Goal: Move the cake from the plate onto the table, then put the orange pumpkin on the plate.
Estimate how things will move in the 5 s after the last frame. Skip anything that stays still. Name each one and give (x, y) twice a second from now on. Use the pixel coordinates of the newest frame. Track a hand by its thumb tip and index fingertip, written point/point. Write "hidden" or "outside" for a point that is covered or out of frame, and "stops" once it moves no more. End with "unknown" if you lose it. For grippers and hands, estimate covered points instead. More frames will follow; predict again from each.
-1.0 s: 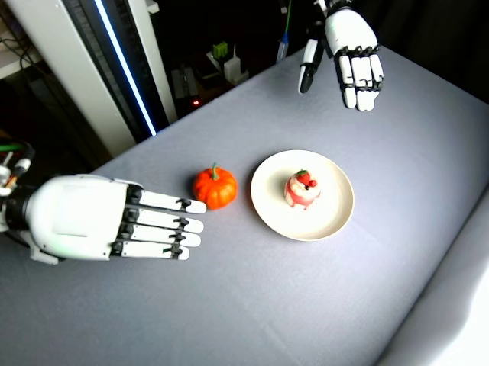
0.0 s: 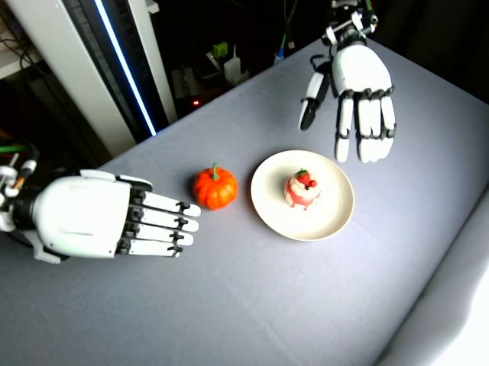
small strawberry cake: (303, 191) (303, 191) (304, 189) (310, 177) (320, 138) (322, 118) (320, 122) stops
left robot hand: (152, 189)/(199, 211) (154, 197)/(205, 205) (159, 196)/(207, 201) (159, 196)/(206, 201) (159, 194)/(206, 199) (160, 191)/(208, 195) (167, 180)/(220, 176) (189, 171)/(239, 161) (205, 175)/(243, 174) (209, 177)/(243, 178) (235, 170)/(270, 169)
right robot hand: (303, 129)/(341, 161) (288, 160)/(306, 205) (285, 175)/(299, 216) (299, 169)/(311, 196) (310, 133)/(322, 156) (308, 114)/(324, 138) (293, 107)/(327, 136) (293, 92)/(340, 112) (296, 84)/(347, 93) stops

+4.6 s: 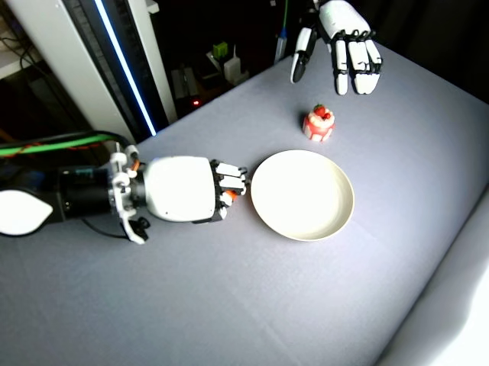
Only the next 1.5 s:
left robot hand: (209, 177)/(243, 178) (242, 169)/(277, 166) (274, 161)/(311, 154) (300, 154)/(338, 144)
right robot hand: (294, 82)/(342, 94) (295, 81)/(344, 91) (296, 81)/(346, 87) (296, 80)/(348, 85)

